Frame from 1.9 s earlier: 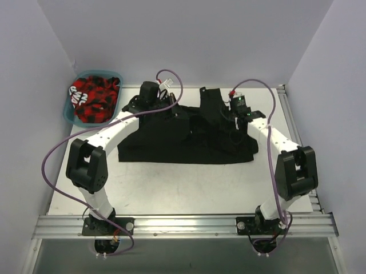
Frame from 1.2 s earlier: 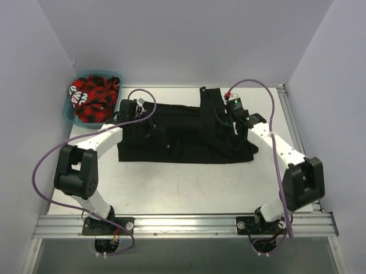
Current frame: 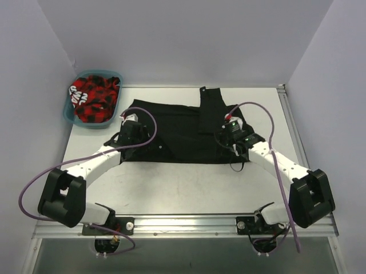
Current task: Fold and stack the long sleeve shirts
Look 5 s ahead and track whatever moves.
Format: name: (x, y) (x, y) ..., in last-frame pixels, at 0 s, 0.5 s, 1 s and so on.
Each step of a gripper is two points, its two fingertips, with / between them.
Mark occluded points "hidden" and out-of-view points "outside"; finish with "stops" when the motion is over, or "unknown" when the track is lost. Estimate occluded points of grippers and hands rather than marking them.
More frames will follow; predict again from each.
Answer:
black long sleeve shirt: (189, 133) (189, 133) (187, 139) (189, 152) stops
robot's left gripper: (140, 150)/(153, 145) (131, 151)/(141, 145) (126, 164)/(135, 155) (122, 178)/(133, 166) (141, 179)/(156, 174) (140, 179)/(156, 175) (140, 179)/(155, 175) (140, 181)/(155, 176) (143, 176)/(158, 170) (153, 171)/(167, 163) (162, 169)/(170, 164)
robot's right gripper: (218, 153)/(231, 153) (238, 146)/(245, 155) (243, 153)/(248, 164) (246, 168)/(256, 179) (206, 177)/(215, 171) (206, 181)/(214, 174) (209, 180)/(210, 179) (218, 147)/(220, 147) (216, 137)/(236, 135) (221, 157)/(242, 160) (220, 158)/(240, 162)

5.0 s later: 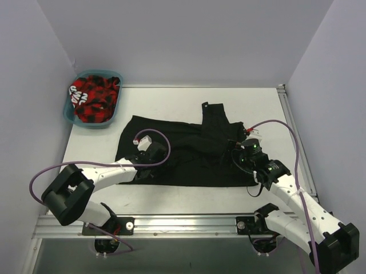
robot's left gripper: (161, 170)/(171, 164) (168, 163)/(168, 163) (173, 137)/(173, 137) (169, 138)/(169, 138) (153, 162)/(153, 162) (145, 163)/(145, 163) (138, 166)/(138, 166) (130, 169)/(130, 169) (126, 167)/(141, 165) (126, 167)/(143, 164) (131, 165)/(146, 162)
robot's right gripper: (220, 158)/(240, 162) (219, 158)/(239, 162) (222, 157)/(241, 162) (224, 159)/(244, 164) (224, 159)/(244, 164) (221, 158)/(239, 165) (221, 160)/(238, 168) (220, 161)/(237, 169) (228, 160)/(244, 169) (243, 157)/(252, 169) (238, 147)/(247, 159)

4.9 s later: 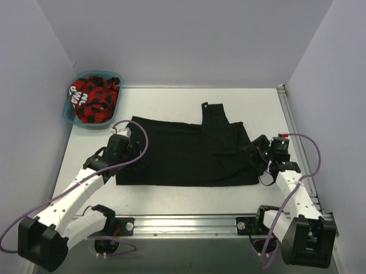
black long sleeve shirt: (190, 152) (190, 152) (190, 152) (193, 153) (193, 153) (196, 167) stops
robot's left gripper: (129, 166)/(145, 163) (137, 163)/(146, 160) (131, 171)/(135, 168) (131, 159)/(144, 153) (134, 172)/(145, 167) (131, 186)/(142, 178) (134, 169)/(149, 163) (133, 176)/(148, 171) stops
robot's right gripper: (241, 149)/(249, 161) (218, 149)/(227, 158) (232, 153)/(237, 163) (223, 147)/(233, 150) (219, 172)/(227, 172) (220, 189)/(232, 189) (238, 172)/(250, 179) (232, 170)/(241, 178) (237, 164)/(238, 165) (243, 136)/(244, 137) (253, 116)/(257, 121)

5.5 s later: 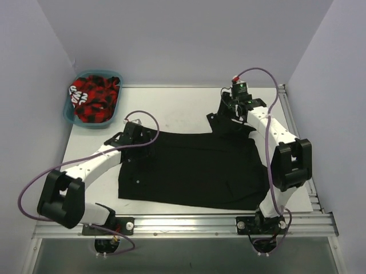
black long sleeve shirt: (197, 166) (196, 167) (196, 167) (196, 167) (196, 166) (196, 166) (196, 166) (196, 165) (196, 168) (196, 171) (197, 173)
robot's left gripper: (140, 158)/(155, 154) (135, 149)/(151, 140) (137, 133)/(149, 124) (139, 132)/(147, 126) (142, 130)/(142, 129) (142, 130)/(142, 130) (141, 131)/(141, 131) (137, 130)/(137, 130) (134, 135)/(134, 135) (134, 140)/(134, 140) (132, 154)/(132, 154)
robot's right gripper: (219, 114)/(227, 116) (232, 127)/(246, 132) (240, 135)/(256, 143) (239, 139)/(255, 147) (239, 138)/(255, 146) (241, 128)/(254, 136) (240, 123)/(249, 129) (244, 121)/(245, 121) (246, 127)/(247, 128) (245, 137)/(246, 138) (246, 154)/(248, 154)

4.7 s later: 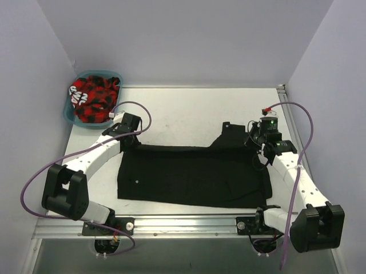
robot's left gripper: (132, 147)/(132, 147) (133, 163)/(135, 162) (120, 156)/(139, 151) (115, 153)/(135, 152) (113, 152)/(133, 151) (112, 152)/(132, 150) (111, 152)/(131, 150) (109, 152)/(129, 149) stops
robot's right gripper: (246, 140)/(247, 141) (243, 163)/(248, 165) (249, 135)/(266, 145) (243, 129)/(255, 135) (240, 128)/(250, 133) (241, 133)/(243, 134) (252, 110)/(254, 110) (223, 124)/(225, 124) (182, 162)/(184, 161) (170, 192)/(171, 191) (165, 189)/(166, 187)

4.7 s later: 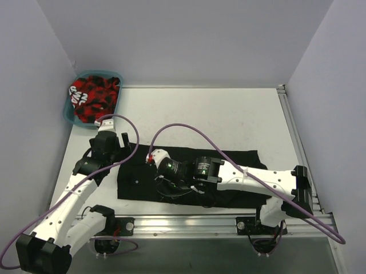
robot's left gripper: (108, 153)/(128, 149) (104, 152)/(124, 148) (89, 153)/(109, 144) (89, 154)/(109, 145) (105, 154)/(125, 147) (140, 159)/(154, 155) (135, 168)/(147, 161) (167, 161)/(180, 159) (189, 179)/(192, 178) (184, 178)/(191, 177) (148, 139)/(164, 135)
robot's right gripper: (167, 192)/(168, 191) (162, 172)/(163, 171) (151, 164)/(152, 163) (142, 153)/(144, 147) (158, 152)/(170, 138) (213, 158)/(226, 160) (232, 161)/(241, 169) (214, 150)/(222, 155) (208, 164)/(215, 168) (241, 156)/(246, 162) (231, 175)/(240, 179)

